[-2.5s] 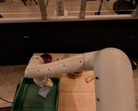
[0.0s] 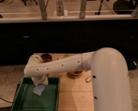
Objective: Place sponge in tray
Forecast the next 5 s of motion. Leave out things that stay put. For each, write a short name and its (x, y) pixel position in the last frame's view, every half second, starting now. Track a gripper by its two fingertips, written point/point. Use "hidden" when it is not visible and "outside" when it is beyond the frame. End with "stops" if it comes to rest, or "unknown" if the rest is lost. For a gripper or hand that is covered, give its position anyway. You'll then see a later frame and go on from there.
blue sponge: (40, 89) (43, 89) stops
robot's right gripper: (50, 85)/(33, 86) (48, 85)/(31, 87) stops

